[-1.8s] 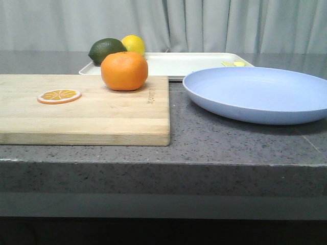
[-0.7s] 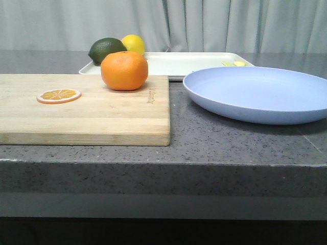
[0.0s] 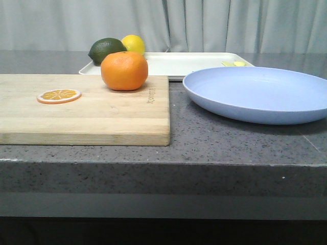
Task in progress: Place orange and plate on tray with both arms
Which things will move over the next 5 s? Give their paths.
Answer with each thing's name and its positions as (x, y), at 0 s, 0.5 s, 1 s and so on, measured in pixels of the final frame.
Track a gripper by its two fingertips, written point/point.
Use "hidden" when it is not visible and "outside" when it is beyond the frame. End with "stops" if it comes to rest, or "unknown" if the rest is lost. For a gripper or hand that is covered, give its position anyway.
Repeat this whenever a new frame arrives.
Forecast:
whole orange: (125, 71) (125, 71) (125, 71) (125, 71) (125, 71) (124, 71) (130, 58) (196, 52) (246, 56) (251, 66) (256, 76)
left gripper: outside outside outside outside (78, 42)/(133, 48) (104, 70)/(150, 80) (112, 66)/(155, 75) (178, 60)/(223, 70) (225, 60)/(272, 71) outside outside

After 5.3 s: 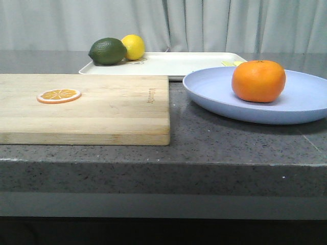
whole orange: (259, 81) (259, 81) (259, 81) (259, 81) (259, 81) (259, 81) (259, 81) (243, 78) (249, 85) (249, 72) (221, 25)
light blue plate: (261, 95) (261, 95) (261, 95) (261, 95) (261, 95) (261, 95) (261, 95) (248, 92) (246, 90) (242, 78) (205, 27)
right gripper: outside outside outside outside outside outside (297, 90)/(326, 114) (310, 100)/(320, 108) (312, 104)/(319, 110) (310, 90)/(316, 97) (260, 34)/(267, 40)

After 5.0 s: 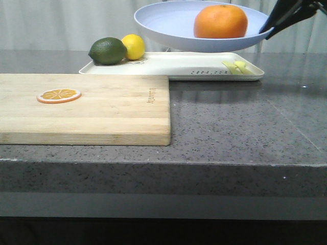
whole orange: (221, 24) (205, 39) (189, 55) (186, 58) stops
light blue plate: (204, 26) (194, 41) (185, 56) (182, 60) stops
right gripper: (260, 33)/(266, 39) (243, 46)/(248, 54) (226, 60)/(230, 68) (221, 62)/(226, 70) (230, 49)/(237, 55) (255, 17)/(264, 20) outside outside outside outside outside

